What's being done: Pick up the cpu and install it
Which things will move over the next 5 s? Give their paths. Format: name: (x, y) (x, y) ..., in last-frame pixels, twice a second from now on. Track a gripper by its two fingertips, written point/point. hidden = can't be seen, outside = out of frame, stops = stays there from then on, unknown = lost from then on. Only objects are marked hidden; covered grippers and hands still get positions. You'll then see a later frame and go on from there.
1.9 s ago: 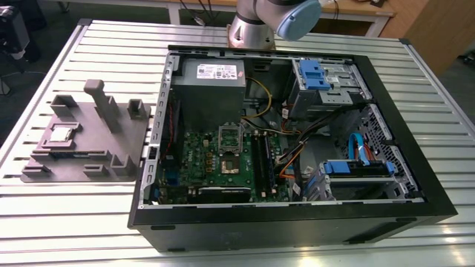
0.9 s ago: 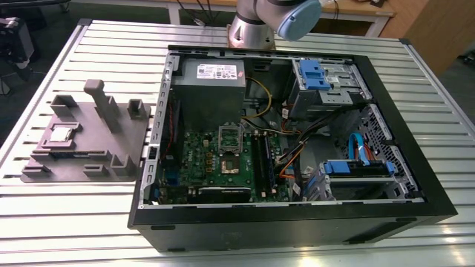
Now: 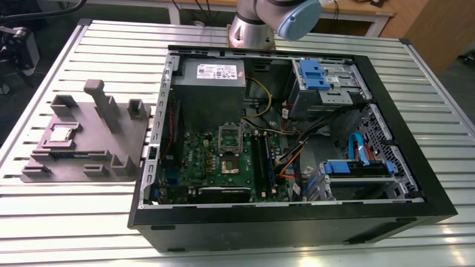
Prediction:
gripper: (39, 83)/(10, 83) (41, 85)/(13, 85) (43, 87)/(15, 88) (46, 91)/(18, 92) (47, 93)/(20, 94) (47, 94)/(20, 95) (47, 94)/(20, 95) (47, 94)/(20, 95) (48, 95)/(21, 95) (49, 97)/(22, 98) (53, 100)/(27, 101)

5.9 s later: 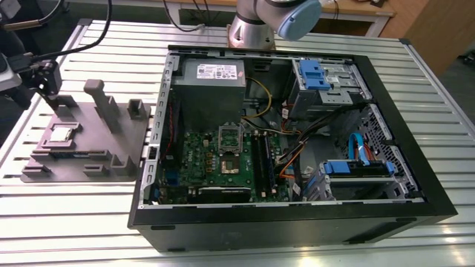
gripper: (60, 105)/(34, 105) (62, 108)/(37, 108) (62, 108)/(37, 108) (62, 108)/(37, 108) (62, 108)/(38, 109) (64, 111)/(40, 111) (66, 115)/(42, 115) (68, 118)/(44, 118) (69, 120)/(46, 120) (70, 124)/(47, 124) (72, 126)/(50, 126)

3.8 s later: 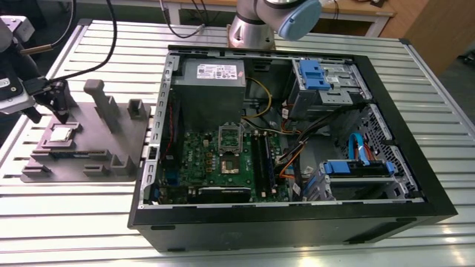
gripper: (69, 119)/(45, 119) (70, 122)/(46, 123) (72, 125)/(49, 125) (73, 127)/(50, 127) (73, 127)/(50, 127) (73, 127)/(50, 127) (76, 128)/(50, 129) (77, 130)/(51, 130) stops

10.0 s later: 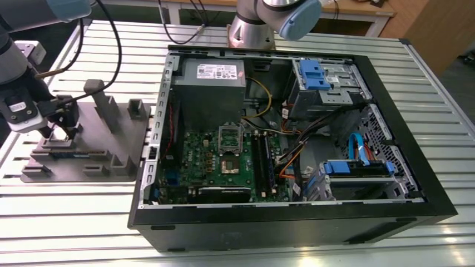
silver square CPU: (61, 134) (61, 134) (61, 134) (60, 134) (60, 134) (60, 134) (58, 132) (58, 132) (58, 131) (55, 128) (50, 124)
gripper: (76, 133)/(54, 133) (76, 133)/(54, 133) (75, 133)/(54, 134) (74, 133)/(56, 134) (74, 133)/(56, 134) (74, 133)/(55, 133) (73, 132)/(54, 132) (72, 131)/(54, 132) (72, 131)/(54, 131) (70, 128)/(51, 129) (66, 123)/(47, 123)

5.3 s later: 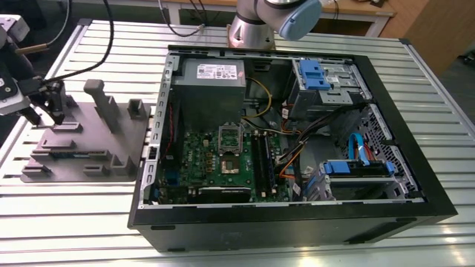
silver square CPU: (47, 120) (40, 112) (34, 105) (27, 97) (19, 88) (11, 78) (4, 68) (0, 62) hidden hidden hidden
gripper: (63, 119)/(43, 119) (57, 112)/(37, 112) (51, 104)/(30, 104) (45, 96)/(23, 96) (38, 87)/(15, 87) (31, 77)/(6, 77) (22, 66)/outside (15, 57)/outside stops

